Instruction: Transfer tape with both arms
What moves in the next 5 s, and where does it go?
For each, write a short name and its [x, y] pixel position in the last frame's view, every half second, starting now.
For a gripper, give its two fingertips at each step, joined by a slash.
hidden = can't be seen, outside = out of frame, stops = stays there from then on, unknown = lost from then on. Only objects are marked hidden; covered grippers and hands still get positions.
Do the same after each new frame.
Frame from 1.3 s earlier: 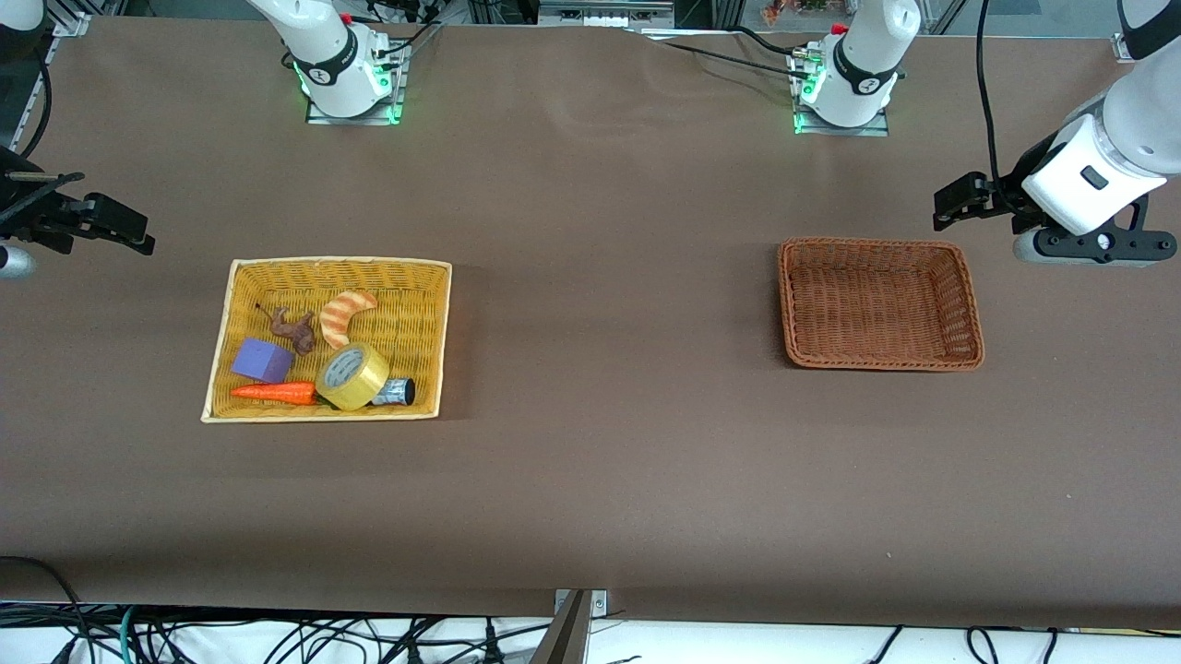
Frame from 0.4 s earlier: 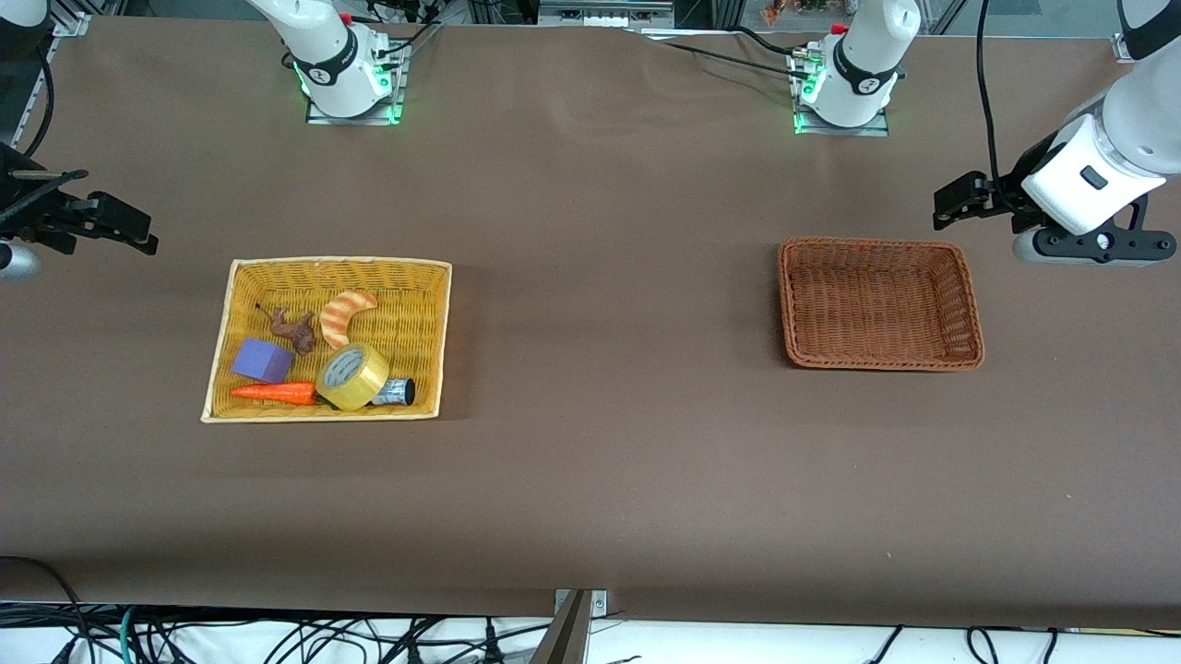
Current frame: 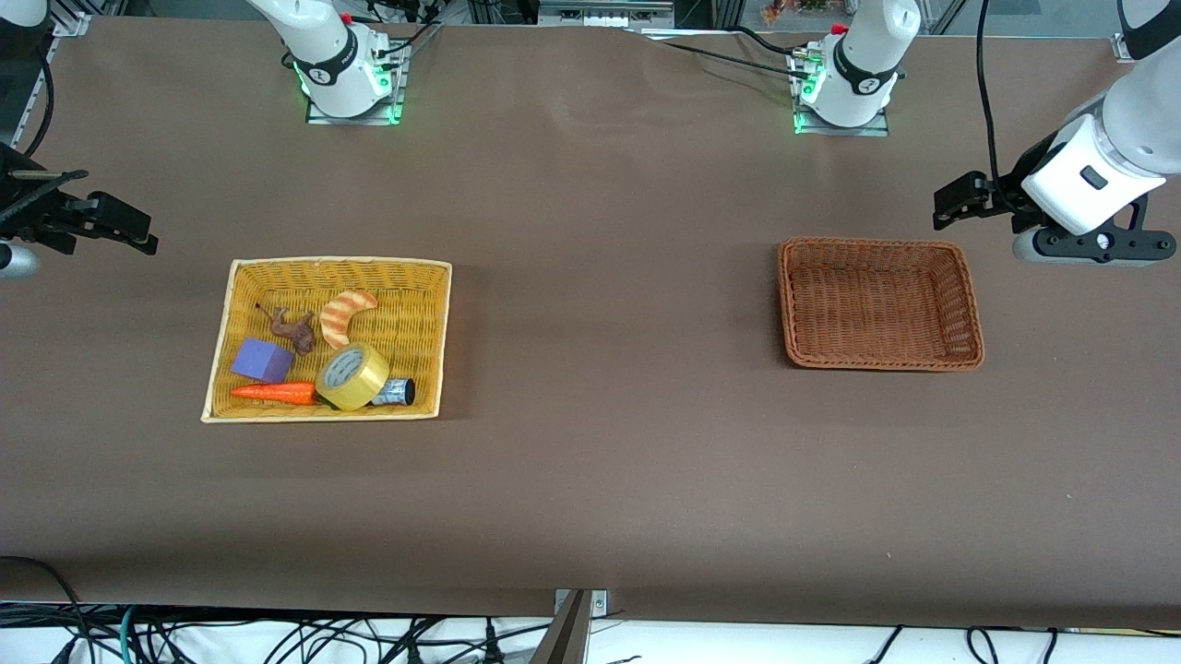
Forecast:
robot's right gripper: [76, 247]/[151, 248] [76, 247]/[151, 248] [76, 247]/[151, 248] [75, 247]/[151, 248] [75, 247]/[151, 248] [76, 247]/[151, 248] [89, 258]/[162, 259] [151, 303]/[213, 311] [245, 349]/[297, 368] [285, 372]/[329, 395] [314, 373]/[355, 399]

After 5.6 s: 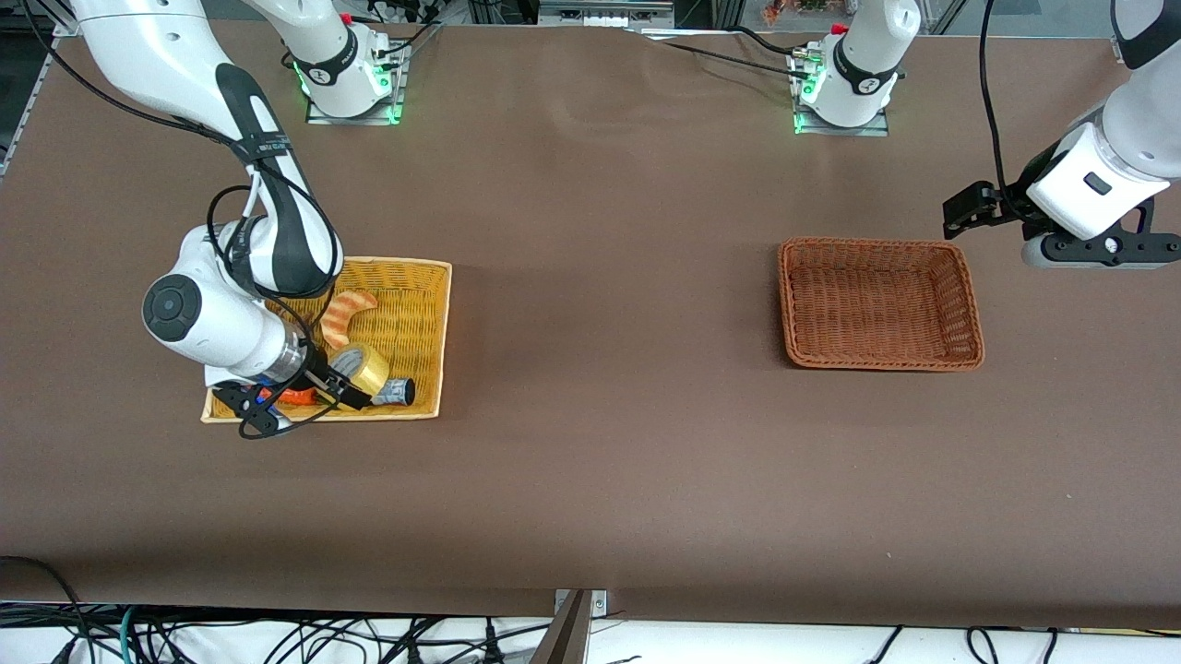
yellow tape roll: [356, 374] [356, 374] [358, 376] [358, 376] [394, 360] [432, 343] [475, 327] [530, 312] [585, 297] [600, 292] [603, 290]
robot's right gripper: [326, 372]/[364, 399] [332, 371]/[367, 399] [339, 370]/[372, 398] [353, 377]/[373, 394] [361, 383]/[370, 390] [393, 364]/[403, 370] [503, 322]/[515, 326] [575, 301]/[588, 302] [609, 292]/[622, 294] [619, 290]/[632, 291] [616, 291]/[639, 293]

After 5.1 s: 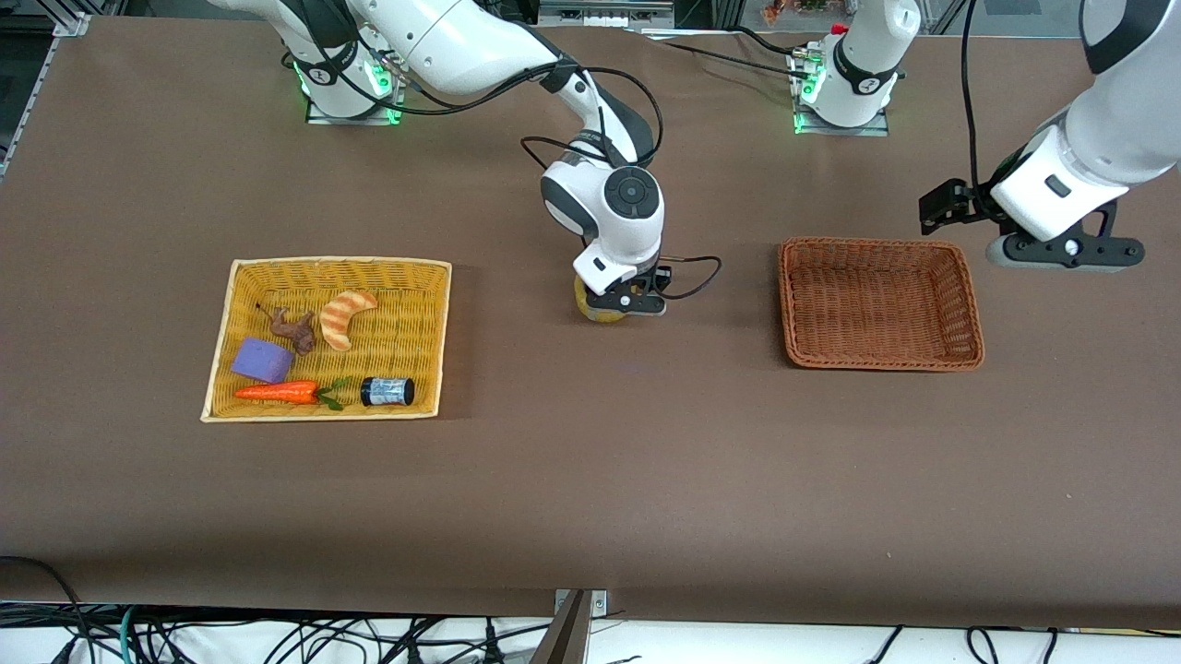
yellow tape roll: [603, 290] [603, 290] [603, 290] [603, 290] [603, 290] [603, 290] [602, 291] [672, 287] [781, 279] [830, 285] [841, 297]
robot's left gripper: [927, 226]/[999, 230] [863, 238]/[928, 244] [753, 259]/[810, 260] [668, 277]/[717, 274] [619, 285]/[664, 280] [607, 283]/[651, 278] [609, 283]/[638, 280] [659, 285]/[670, 285] [785, 281]/[797, 284] [875, 285]/[886, 290] [871, 306]/[881, 310]
robot's right gripper: [614, 290]/[641, 293] [583, 280]/[637, 286] [418, 291]/[483, 297] [241, 272]/[312, 278] [170, 264]/[240, 275] [135, 273]/[199, 284] [60, 243]/[126, 254] [89, 214]/[158, 222] [90, 214]/[160, 221] [103, 221]/[172, 228] [99, 228]/[168, 234]

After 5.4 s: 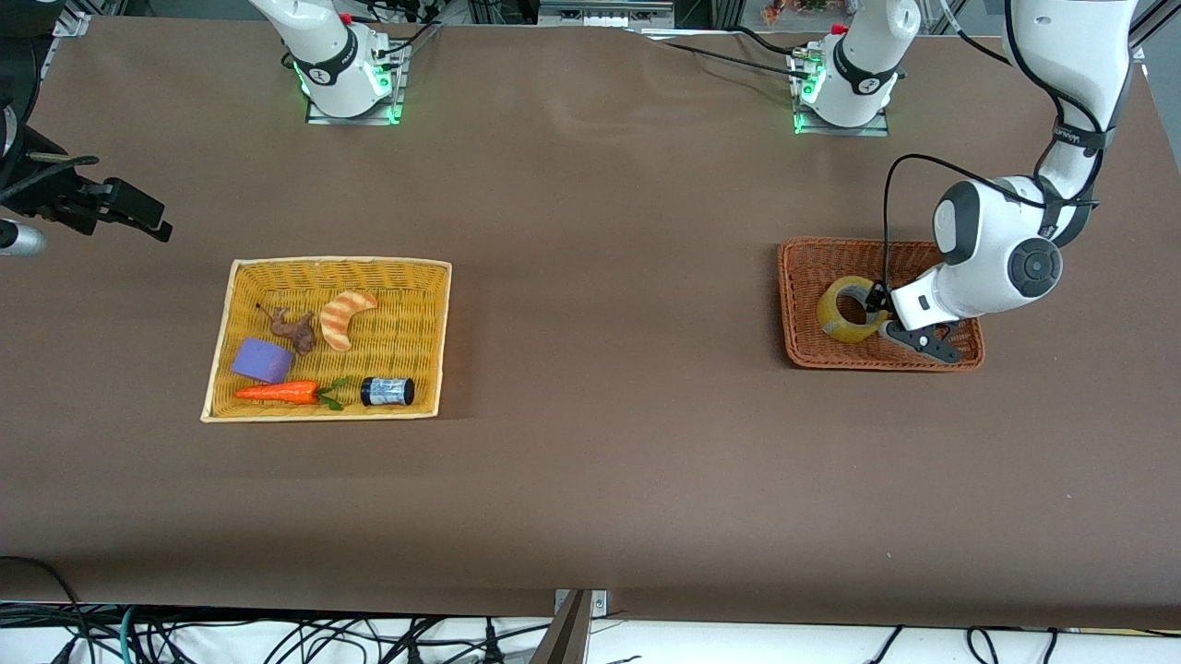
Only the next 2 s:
robot's left gripper: [871, 307]/[892, 316] [877, 293]/[922, 313] [930, 246]/[988, 272] [951, 174]/[1023, 199] [961, 194]/[1031, 208]

